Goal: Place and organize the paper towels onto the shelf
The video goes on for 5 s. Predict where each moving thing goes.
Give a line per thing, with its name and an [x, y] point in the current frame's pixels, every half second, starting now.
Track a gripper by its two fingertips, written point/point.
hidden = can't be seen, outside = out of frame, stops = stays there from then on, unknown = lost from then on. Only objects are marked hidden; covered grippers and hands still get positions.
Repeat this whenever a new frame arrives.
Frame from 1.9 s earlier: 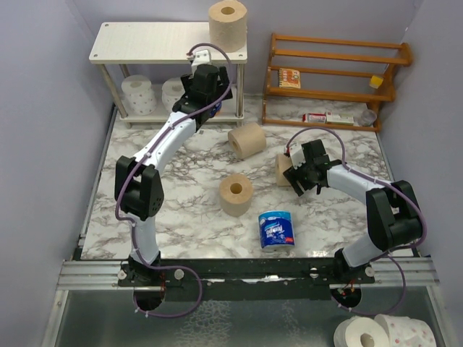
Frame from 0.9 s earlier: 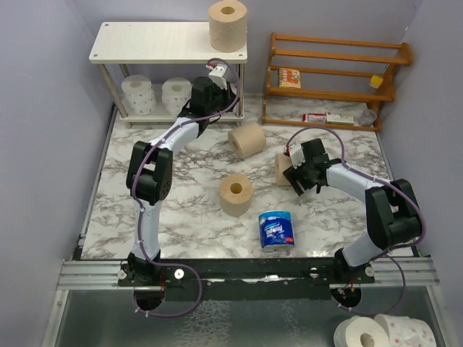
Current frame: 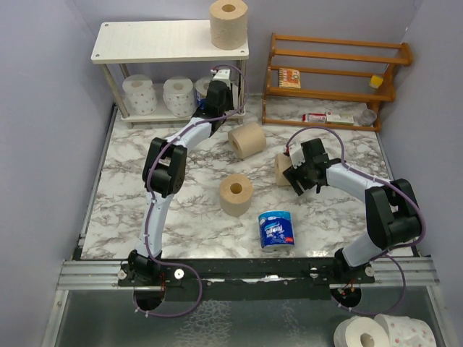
blue-wrapped paper roll: [207, 94] [201, 92] [196, 87] stops
blue-wrapped Tempo paper roll: [276, 231] [276, 231] [276, 231] [276, 231] [276, 231] [276, 231] [278, 234] [279, 238] [278, 242] [276, 241] [274, 204]
white dotted paper roll: [179, 96] [174, 96] [170, 95] stops
robot's left gripper: [224, 97]/[229, 97] [214, 98]/[219, 98] [194, 107]/[198, 107] [201, 103]/[208, 104] [244, 158]/[247, 172] [259, 193]/[257, 212] [273, 214]/[269, 228] [274, 220]/[272, 233] [272, 225]/[271, 232] [271, 231]/[271, 231] [272, 192]/[272, 193]
robot's right gripper: [295, 193]/[309, 182] [295, 193]/[309, 182] [295, 192]/[309, 182] [295, 192]/[308, 182] [295, 191]/[309, 180] [307, 190]/[325, 179] [323, 181]/[343, 173] [323, 184]/[343, 176] [322, 186]/[342, 178] stops

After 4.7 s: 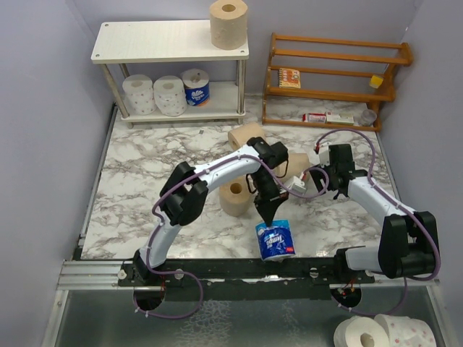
blue-wrapped Tempo paper roll: [275, 240] [273, 180] [239, 124] [214, 105] [201, 138] [194, 151] [193, 154] [192, 155] [192, 155] [193, 155] [199, 157]
robot's left gripper: [270, 226]/[270, 226] [268, 169]/[268, 170] [227, 112]/[227, 113] [226, 97]/[226, 98] [222, 90]/[222, 91] [184, 104]/[194, 108] [174, 146]/[182, 139] [170, 153]/[181, 149] [173, 160]/[182, 156] [181, 154]/[189, 151] [186, 150]/[191, 148]

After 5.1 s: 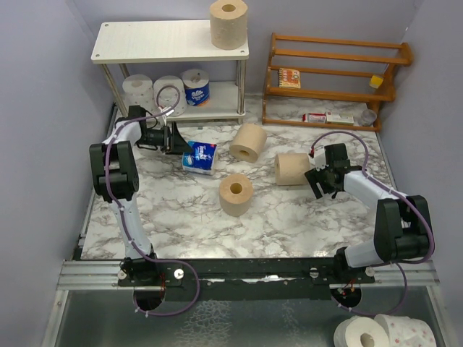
blue-wrapped Tempo paper roll: [200, 158] [203, 160] [202, 149] [200, 119] hidden [207, 93] [210, 93] [218, 87] stops
robot's left gripper: [188, 152]/[193, 150] [193, 165]/[196, 162] [194, 157]/[195, 157] [212, 117]/[214, 120] [204, 96]/[205, 100] [210, 97]/[211, 101] [212, 105]/[212, 109] [212, 87]/[216, 110] [220, 88]/[228, 113] [156, 101]/[180, 116] [132, 158]/[159, 164]
robot's right gripper: [317, 193]/[334, 184] [316, 193]/[334, 184] [316, 193]/[334, 184] [316, 192]/[333, 184] [316, 192]/[333, 183] [316, 192]/[333, 183] [316, 191]/[334, 182] [316, 191]/[334, 182] [316, 191]/[333, 182] [312, 195]/[328, 186] [308, 189]/[324, 179]

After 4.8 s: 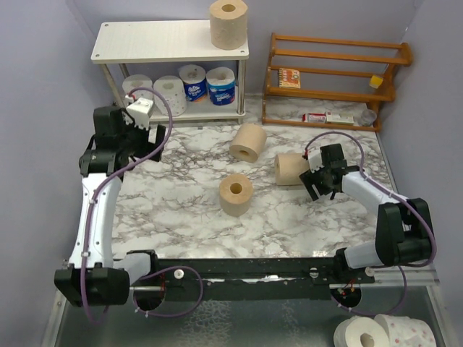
brown paper roll: [236, 194] [236, 194] [236, 194] [236, 194] [236, 194] [236, 194] [236, 194] [241, 194] [243, 166] [227, 104] [172, 44]
brown paper roll: [292, 169] [285, 169] [281, 169] stops
robot's left gripper: [136, 138]/[164, 147] [140, 162]/[164, 168] [143, 163]/[165, 169] [183, 161]/[199, 173] [215, 165]/[227, 178] [225, 177]/[233, 186] [227, 183]/[231, 187] [231, 186]/[231, 186] [241, 159]/[241, 159] [218, 99]/[219, 99] [163, 44]/[164, 43]
robot's right gripper: [311, 194]/[327, 185] [294, 171]/[306, 162] [284, 173]/[293, 165] [286, 171]/[297, 160] [318, 181]/[336, 172] [319, 182]/[337, 173] stops

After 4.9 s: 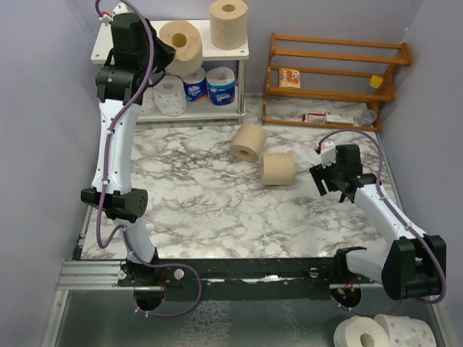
brown paper roll: [180, 48] [118, 16] [98, 23] [101, 23] hidden hidden hidden [105, 24] stops
robot's left gripper: [170, 50]/[171, 49] [110, 24]/[111, 23] [93, 33]/[94, 32] [96, 31]/[97, 30] [102, 34]/[102, 32] [98, 24]/outside [172, 47]/[193, 49] [235, 131]/[249, 150] [232, 130]/[245, 151] [230, 137]/[241, 155] [236, 147]/[237, 147]

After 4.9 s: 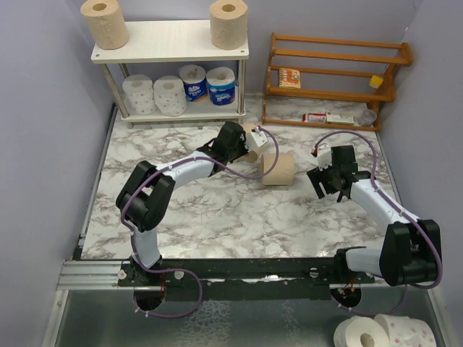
brown paper roll: [248, 142] [249, 142] [251, 140] [253, 139] [254, 138] [254, 138] [257, 138] [259, 138] [252, 136] [227, 126] [208, 116]
robot's left gripper: [236, 146]/[236, 147] [236, 147]/[238, 150] [241, 147]/[241, 147] [234, 125]/[235, 125] [230, 148]/[245, 157] [237, 136]/[252, 152] [241, 139]/[252, 151] [254, 146]/[254, 147] [237, 140]/[238, 140] [219, 125]/[219, 125] [200, 138]/[200, 137]

